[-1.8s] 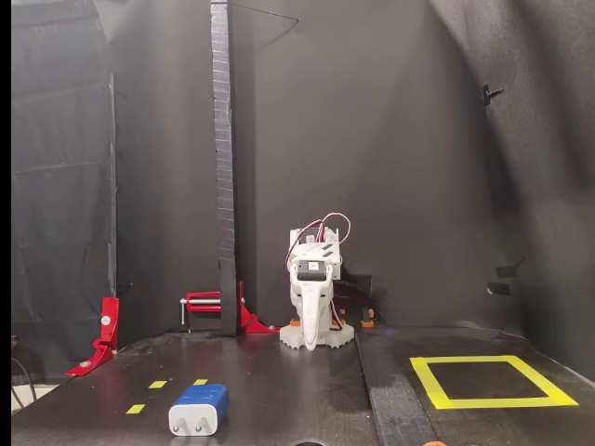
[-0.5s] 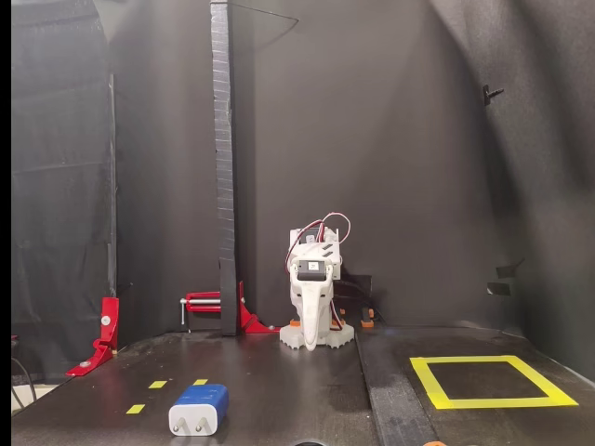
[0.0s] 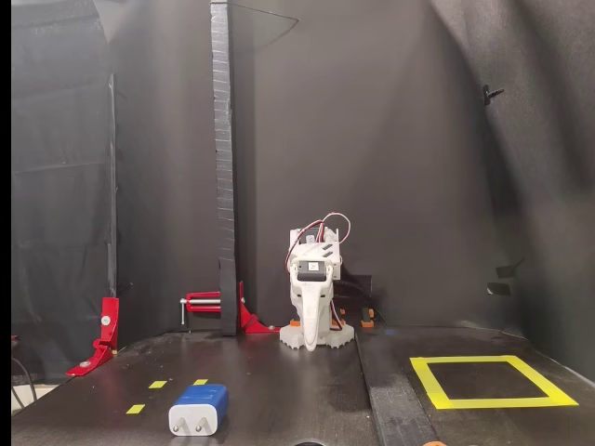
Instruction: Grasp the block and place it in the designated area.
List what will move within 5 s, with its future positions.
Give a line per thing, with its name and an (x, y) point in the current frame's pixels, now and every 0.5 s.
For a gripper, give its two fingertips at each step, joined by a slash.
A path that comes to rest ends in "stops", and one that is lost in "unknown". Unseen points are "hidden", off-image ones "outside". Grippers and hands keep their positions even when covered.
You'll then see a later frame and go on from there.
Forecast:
gripper: (313, 353)/(313, 353) (312, 343)/(312, 343) (306, 263)/(306, 263) (299, 244)/(299, 244) (230, 267)/(230, 267) (211, 270)/(211, 270) (183, 261)/(183, 261) (179, 305)/(179, 305) (189, 328)/(189, 328) (180, 331)/(180, 331) (184, 331)/(184, 331)

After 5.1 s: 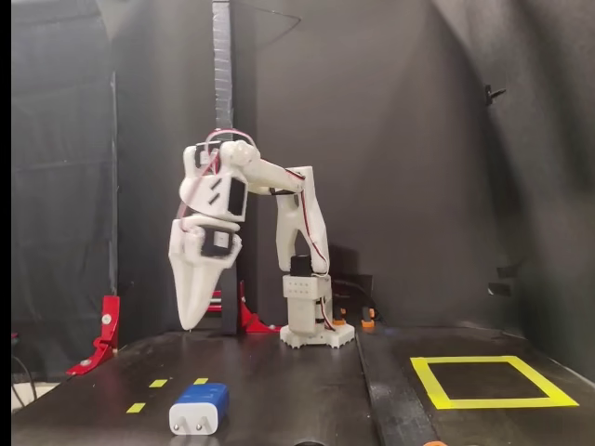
gripper: (186, 331)/(186, 331) (204, 331)/(204, 331) (198, 331)/(219, 332) (190, 328)/(250, 331) (180, 341)/(243, 344) (173, 382)/(237, 383) (174, 407)/(238, 407) (177, 422)/(242, 422) (177, 423)/(241, 424) (173, 428)/(216, 429) (173, 428)/(216, 429)

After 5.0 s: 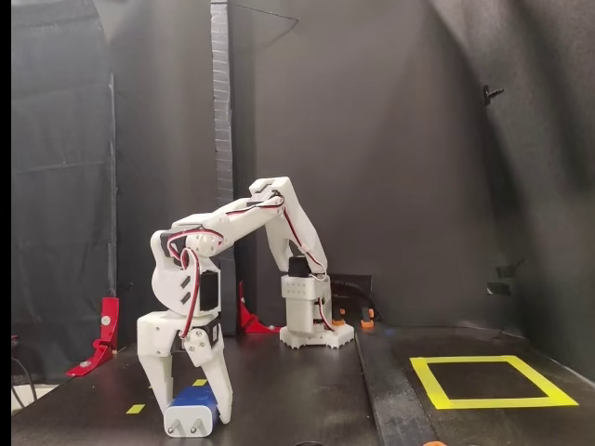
blue and white charger block: (192, 412) (198, 364) (222, 324) (255, 309) (295, 310) (362, 312) (431, 308) (449, 304) (455, 328) (462, 352) (466, 366)
gripper: (173, 428)/(216, 429) (179, 382)/(222, 383) (199, 328)/(240, 329) (234, 319)/(272, 319) (255, 321)/(295, 321) (341, 327)/(382, 325) (410, 322)/(448, 320) (430, 316)/(465, 314) (434, 342)/(471, 343) (441, 371)/(478, 374) (442, 378)/(479, 382)

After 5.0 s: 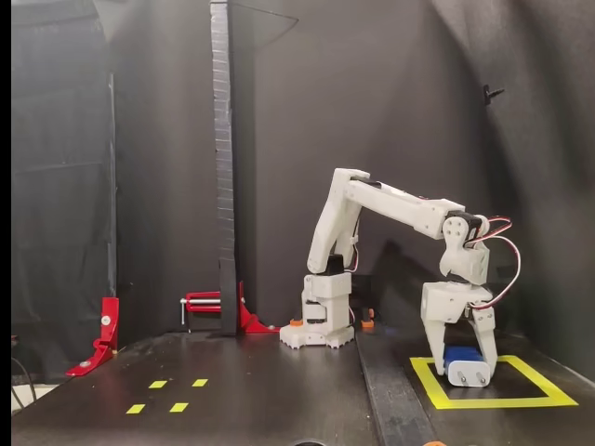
gripper: (442, 378)/(479, 382) (440, 375)/(498, 380) (438, 370)/(499, 375) (432, 326)/(493, 326) (415, 299)/(475, 299) (414, 303)/(450, 302) (417, 301)/(417, 301) (424, 302)/(424, 302) (426, 305)/(426, 305) (375, 320)/(375, 320) (290, 343)/(290, 343)

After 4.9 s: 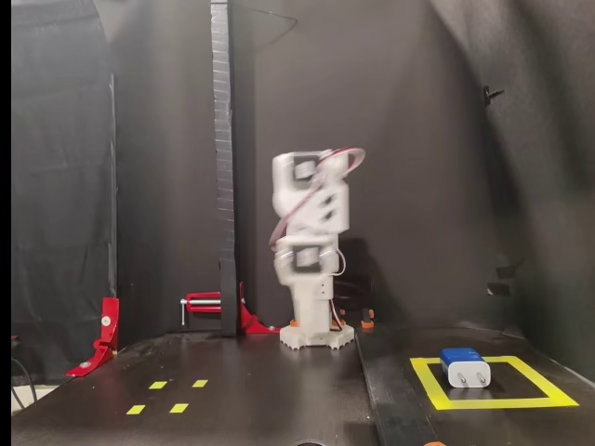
gripper: (299, 342)/(299, 342) (283, 334)/(283, 334) (282, 293)/(282, 293) (295, 266)/(295, 266) (301, 296)/(301, 296) (309, 351)/(309, 351) stops

